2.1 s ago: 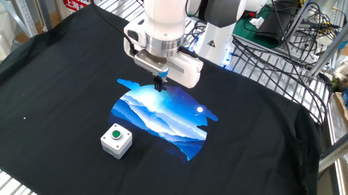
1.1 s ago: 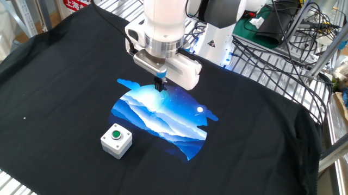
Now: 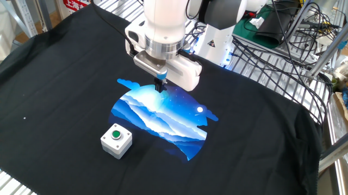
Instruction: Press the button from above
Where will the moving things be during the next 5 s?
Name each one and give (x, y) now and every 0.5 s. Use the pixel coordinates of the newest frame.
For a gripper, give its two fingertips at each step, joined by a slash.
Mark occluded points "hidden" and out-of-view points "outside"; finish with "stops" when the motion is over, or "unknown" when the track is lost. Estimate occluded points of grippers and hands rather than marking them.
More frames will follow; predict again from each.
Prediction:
gripper: (159, 90)/(159, 90) (158, 91)/(158, 91) (157, 93)/(157, 93) (157, 96)/(157, 96) (155, 101)/(155, 101) (153, 102)/(153, 102) (153, 102)/(153, 102) (153, 102)/(153, 102) (145, 97)/(161, 107) (141, 106)/(164, 120) (139, 114)/(162, 128)

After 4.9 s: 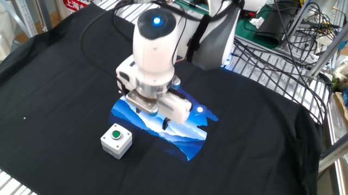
gripper: (140, 113)/(163, 127) (135, 115)/(158, 128) (134, 114)/(158, 128) (134, 114)/(158, 127) (134, 114)/(158, 127) (135, 113)/(158, 127) (134, 114)/(158, 127) (134, 115)/(158, 127) (128, 124)/(152, 137) (121, 130)/(145, 143) (115, 133)/(139, 145)

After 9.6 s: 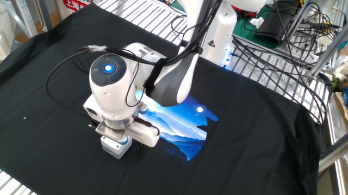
gripper: (117, 135)/(140, 147) (117, 136)/(140, 147) (115, 138)/(138, 149) (115, 138)/(138, 150) (115, 138)/(138, 149) (118, 135)/(140, 147) (117, 128)/(141, 141) (114, 122)/(140, 135) (114, 121)/(140, 134) (113, 120)/(139, 132) (114, 115)/(140, 128)

